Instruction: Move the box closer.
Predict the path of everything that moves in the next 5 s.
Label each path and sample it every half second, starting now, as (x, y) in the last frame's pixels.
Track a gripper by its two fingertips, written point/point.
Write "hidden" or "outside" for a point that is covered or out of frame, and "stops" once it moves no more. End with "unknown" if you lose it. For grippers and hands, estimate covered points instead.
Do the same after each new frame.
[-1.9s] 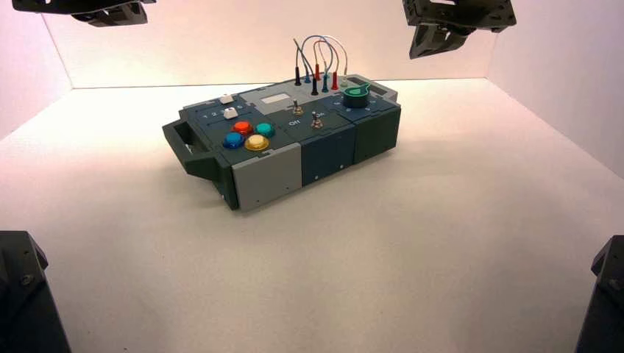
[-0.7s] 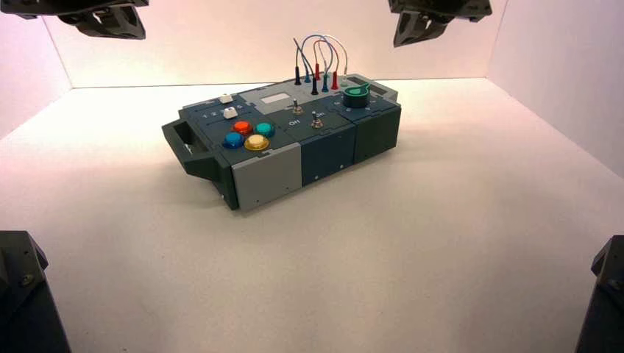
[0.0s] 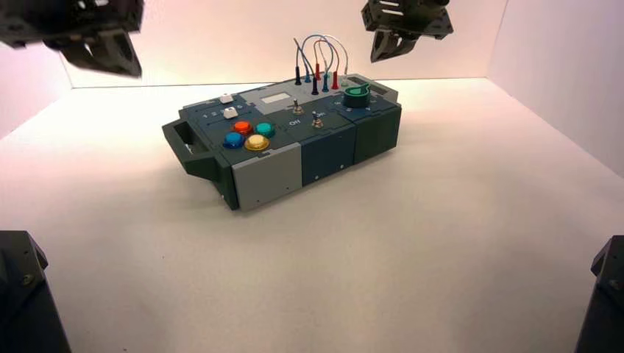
robot's left gripper: (131, 69)/(131, 69) (155, 92)/(155, 92) (171, 118)/(171, 118) (177, 114)/(177, 114) (182, 104)/(182, 104) (185, 105)/(185, 105) (187, 102)/(187, 102) (187, 105)/(187, 105) (185, 112)/(185, 112) (185, 112)/(185, 112) (183, 103)/(183, 103)
robot's right gripper: (374, 53)/(374, 53) (366, 66)/(367, 66) (367, 72)/(367, 72) (367, 80)/(367, 80) (375, 89)/(375, 89) (378, 91)/(378, 91) (380, 90)/(380, 90) (376, 86)/(376, 86) (378, 80)/(378, 80) (379, 88)/(379, 87) (381, 93)/(381, 93)

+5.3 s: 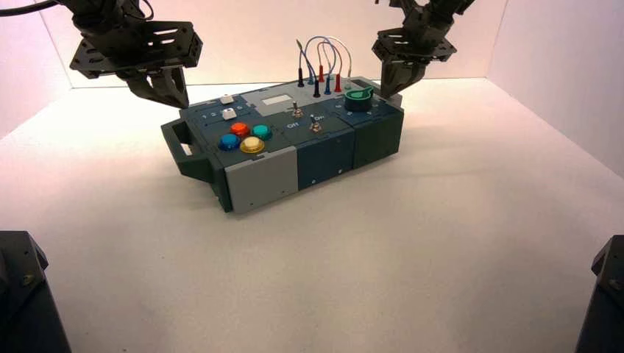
control box with buttons and wires: (288, 137) (287, 140) (287, 140) (287, 141) (288, 144) (288, 149) (285, 153) (284, 156) (287, 159) (294, 161) (296, 162)
robot's left gripper: (183, 102)/(183, 102) (179, 115)/(180, 115) (177, 132)/(178, 132) (185, 146)/(186, 146) (190, 152)/(191, 152) (189, 155)/(190, 155) (188, 142)/(188, 142) (187, 144)/(187, 144) (188, 142)/(188, 142) (192, 141)/(193, 141) (204, 121)/(204, 121)
robot's right gripper: (384, 97)/(384, 97) (387, 103)/(387, 103) (387, 103)/(387, 103) (387, 103)/(387, 103) (388, 107)/(389, 107) (395, 112)/(395, 112) (398, 118)/(398, 118) (401, 125)/(401, 125) (409, 131)/(409, 131) (420, 142)/(420, 142) (409, 126)/(410, 126)

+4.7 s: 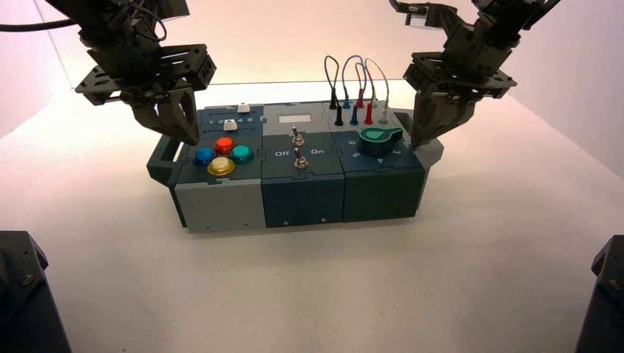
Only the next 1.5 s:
robot's left gripper: (195, 140)/(196, 140) (208, 104)/(208, 104) (183, 72)/(184, 72) (158, 37)/(159, 37)
robot's right gripper: (418, 142)/(418, 142) (401, 112)/(402, 112) (407, 89)/(408, 89) (451, 50)/(451, 50)

